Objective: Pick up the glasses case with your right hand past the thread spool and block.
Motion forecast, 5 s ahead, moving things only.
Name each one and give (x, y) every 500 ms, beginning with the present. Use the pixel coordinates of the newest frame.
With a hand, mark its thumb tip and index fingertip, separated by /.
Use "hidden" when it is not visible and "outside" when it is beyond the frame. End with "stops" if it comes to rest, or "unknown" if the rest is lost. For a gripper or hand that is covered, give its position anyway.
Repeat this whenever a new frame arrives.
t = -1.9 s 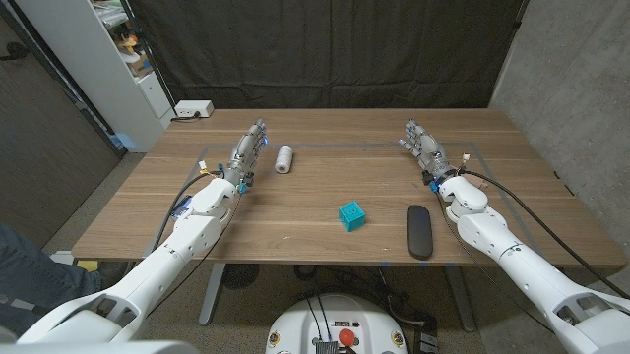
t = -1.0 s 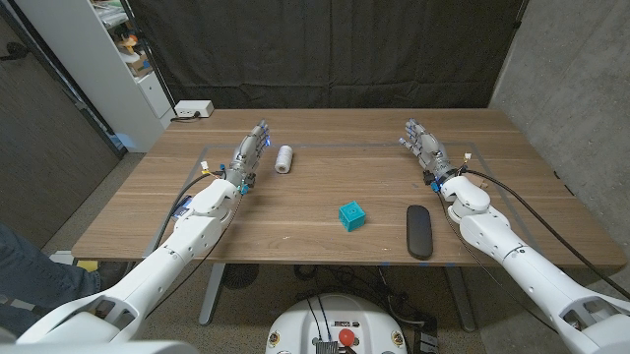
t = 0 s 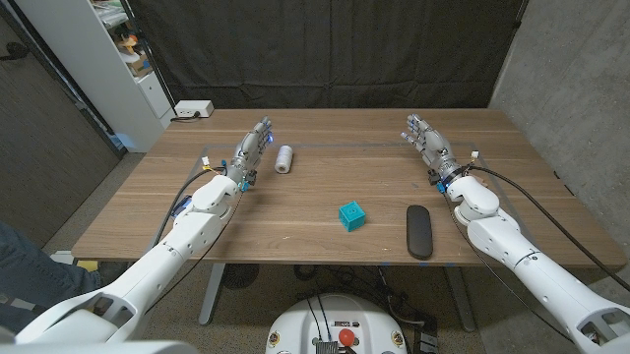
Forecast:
robot's right hand: (409, 115) (411, 116) (412, 115) (413, 115) (414, 116) (416, 116) (416, 116) (418, 115) (420, 115) (422, 117) (423, 119)

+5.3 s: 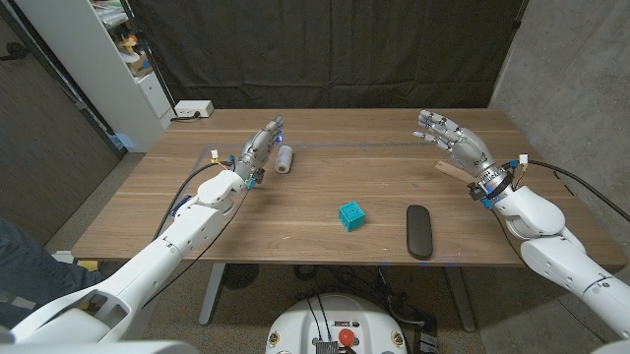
left robot hand: (280, 129)/(280, 117) (281, 130)/(282, 118) (282, 130)/(283, 118) (283, 130)/(285, 119) (284, 131)/(287, 120) (285, 132)/(287, 120) (285, 133)/(288, 121) stops
right robot hand: (414, 134)/(421, 112) (416, 134)/(423, 113) (418, 137)/(423, 116) (420, 141)/(423, 121) (427, 148)/(423, 125) (431, 153)/(422, 125) (431, 153)/(422, 123) (432, 156)/(423, 124) (432, 162)/(421, 130) (431, 170)/(418, 138) (430, 177)/(414, 146)

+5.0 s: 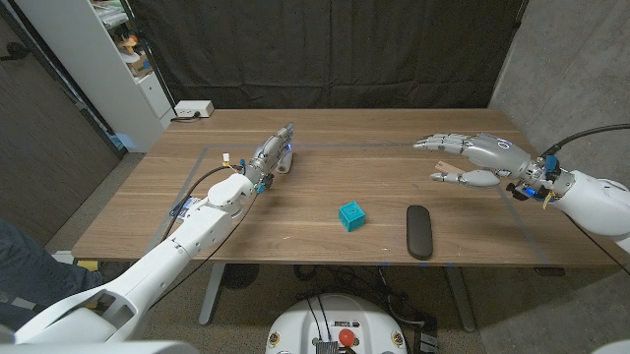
right robot hand: (430, 177)/(414, 146) (433, 185)/(412, 157) (434, 189)/(410, 164) (433, 193)/(406, 171) (430, 197)/(402, 178) (430, 203)/(400, 186) (430, 210)/(400, 194) (431, 217)/(398, 201) (432, 222)/(397, 209) (433, 226)/(397, 215) (434, 230)/(397, 219)

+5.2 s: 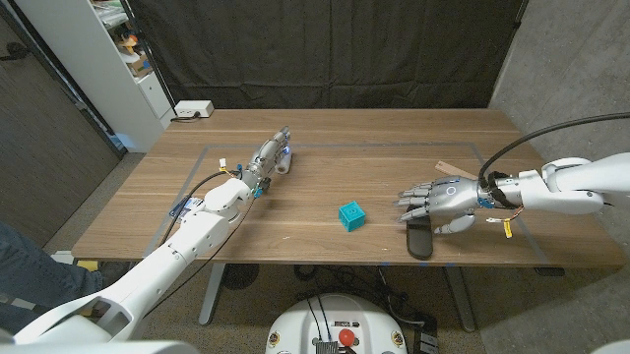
black glasses case: (419, 232) (419, 232) (420, 231) (421, 229) (422, 229) (423, 229) (423, 229) (422, 228) (423, 225) (423, 222) (423, 219)
left robot hand: (285, 139)/(287, 127) (285, 139)/(287, 127) (287, 138)/(289, 126) (289, 138)/(291, 126) (291, 137)/(293, 126) (292, 137)/(294, 125) (292, 138)/(295, 127) (290, 143)/(293, 131) (291, 139)/(295, 127) (292, 135)/(296, 123) (293, 132)/(297, 119)

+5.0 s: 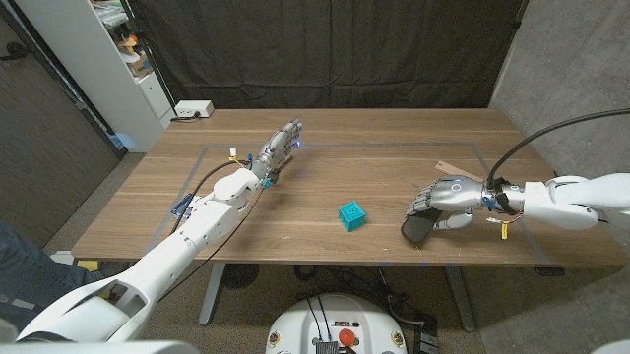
black glasses case: (423, 219) (425, 216) (426, 212) (426, 207) (426, 202) (425, 198) (427, 188) (430, 179) (433, 171) (434, 161) (436, 150)
left robot hand: (293, 132)/(297, 119) (293, 130)/(297, 117) (293, 129)/(297, 115) (292, 128)/(297, 114) (291, 126)/(297, 113) (289, 125)/(296, 111) (289, 123)/(296, 109) stops
right robot hand: (434, 226)/(406, 217) (435, 223)/(406, 212) (435, 219)/(407, 207) (435, 214)/(406, 202) (434, 210)/(406, 197) (434, 206)/(406, 192) (435, 196)/(406, 182) (438, 187)/(408, 173) (441, 180)/(411, 164) (442, 170)/(412, 153) (444, 159)/(412, 142)

